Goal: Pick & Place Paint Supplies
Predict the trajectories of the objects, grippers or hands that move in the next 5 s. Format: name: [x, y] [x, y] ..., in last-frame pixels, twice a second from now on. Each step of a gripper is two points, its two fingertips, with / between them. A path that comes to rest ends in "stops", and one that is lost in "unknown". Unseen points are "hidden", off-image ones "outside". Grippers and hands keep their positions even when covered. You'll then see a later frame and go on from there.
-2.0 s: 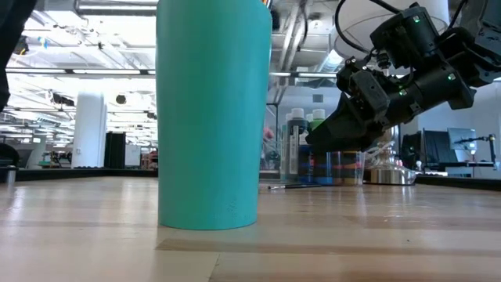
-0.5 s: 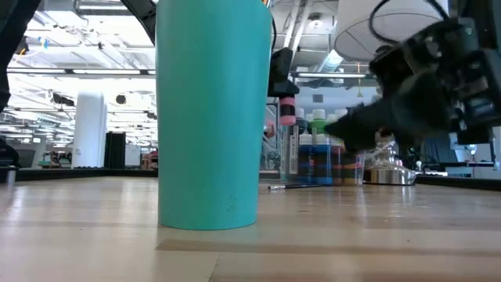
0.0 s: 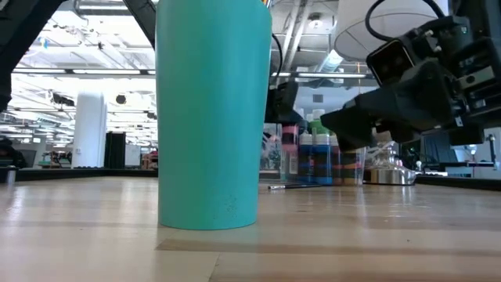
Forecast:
pink paint bottle: [290, 132] [290, 135] [290, 150] [290, 151] [290, 154] [289, 158] stops
robot's left gripper: [292, 114]/[295, 114] [292, 117]/[295, 117] [294, 131]/[297, 131] [293, 133]/[297, 132] [293, 136]/[298, 136] [292, 137]/[298, 136] [291, 132]/[297, 132] [293, 123]/[301, 123] [295, 88]/[304, 87] [248, 138]/[253, 139] [240, 152]/[243, 152]
robot's right gripper: [353, 105]/[322, 121] [356, 107]/[324, 123] [355, 107]/[324, 123] [355, 108]/[324, 124] [355, 108]/[324, 124] [356, 109]/[324, 124] [356, 112]/[325, 127] [354, 112]/[324, 128] [355, 111]/[325, 128] [359, 98]/[343, 113] [333, 126]/[330, 140]

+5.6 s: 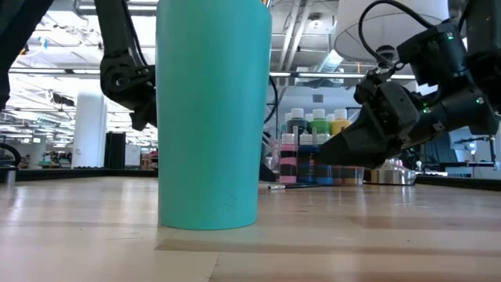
black paintbrush: [295, 186] [298, 186] [300, 186] [292, 186] [286, 186] [284, 186] [284, 186] [287, 186] [291, 186] [291, 186] [295, 186]
robot's left gripper: [266, 169]/[270, 170] [263, 177]/[268, 179] [259, 180]/[263, 182] [256, 189]/[256, 189] [254, 191]/[254, 191] [252, 191]/[252, 191] [248, 180]/[248, 180] [219, 113]/[219, 113] [193, 116]/[193, 116] [187, 119]/[187, 119] [189, 116]/[189, 116]
robot's right gripper: [318, 150]/[319, 160] [321, 155]/[321, 164] [320, 155]/[321, 164] [320, 155]/[321, 163] [320, 155]/[321, 164] [316, 151]/[317, 160] [302, 148]/[305, 157] [297, 161]/[304, 167] [280, 170]/[286, 170] [282, 174]/[287, 175] [290, 183]/[295, 183]

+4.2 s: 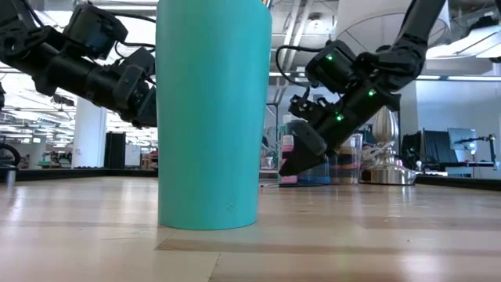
robot's left gripper: [189, 120]/[189, 120] [188, 118]/[188, 118] [189, 116]/[189, 116] [189, 115]/[189, 115] [183, 120]/[183, 120] [174, 130]/[174, 130] [161, 144]/[161, 144] [142, 165]/[142, 165] [132, 176]/[132, 176] stops
robot's right gripper: [281, 174]/[286, 173] [285, 177]/[289, 177] [289, 184]/[294, 184] [281, 176]/[286, 177] [264, 154]/[269, 157] [261, 146]/[265, 149] [268, 105]/[274, 110] [260, 130]/[263, 134] [250, 146]/[253, 148] [239, 159]/[243, 160] [250, 178]/[253, 177]

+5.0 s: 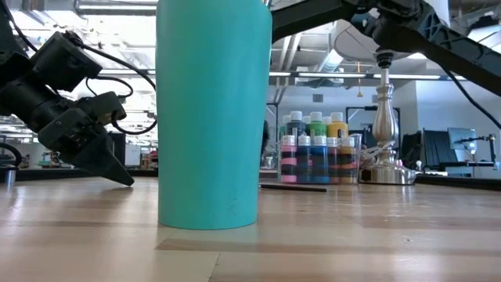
robot's left gripper: [131, 176]/[131, 176] [131, 176]/[131, 176] [131, 176]/[131, 176] [131, 176]/[131, 176] [131, 176]/[131, 176] [131, 176]/[131, 176] [131, 176]/[131, 176] [130, 176]/[130, 176] [130, 175]/[130, 175] [129, 174]/[129, 174] [134, 166]/[134, 166]
robot's right gripper: [250, 178]/[253, 177] [250, 185]/[253, 185] [253, 190]/[254, 189] [254, 190]/[254, 190] [247, 191]/[248, 190] [243, 190]/[243, 190] [250, 185]/[250, 185] [234, 149]/[234, 149] [218, 43]/[218, 43] outside outside

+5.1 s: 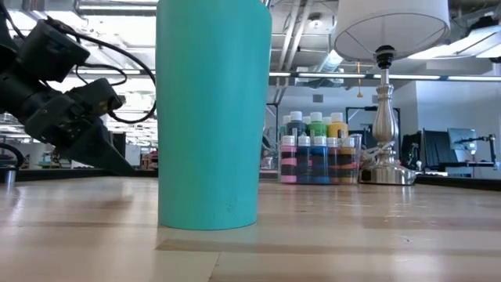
teal tumbler: [211, 111] [212, 111] [214, 111] [216, 111] [227, 110] stops
robot's left gripper: [133, 166]/[133, 166] [122, 159]/[122, 159] [111, 147]/[111, 147] [111, 147]/[111, 147] [109, 145]/[109, 145] [107, 145]/[107, 145] stops
robot's right gripper: outside outside outside outside [250, 8]/[250, 8] [243, 20]/[243, 20] outside/[250, 12] outside outside [246, 12]/[247, 12] [242, 17]/[242, 17]

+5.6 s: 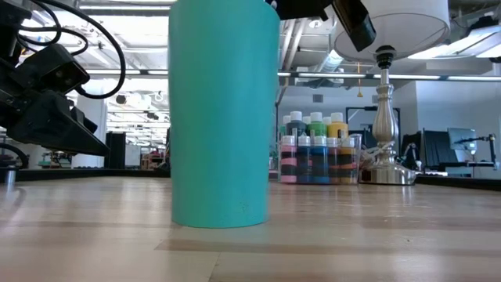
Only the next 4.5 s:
robot's left gripper: [104, 142]/[104, 142] [104, 142]/[104, 142] [104, 142]/[104, 142] [104, 142]/[104, 142] [104, 142]/[104, 142] [105, 141]/[105, 141] [135, 131]/[135, 131] [160, 128]/[160, 128] [183, 109]/[183, 109] [188, 103]/[188, 103]
robot's right gripper: [236, 24]/[236, 24] [236, 27]/[236, 27] [235, 26]/[235, 26] outside outside outside outside [266, 50]/[266, 50] [307, 77]/[307, 77] [334, 73]/[334, 73]

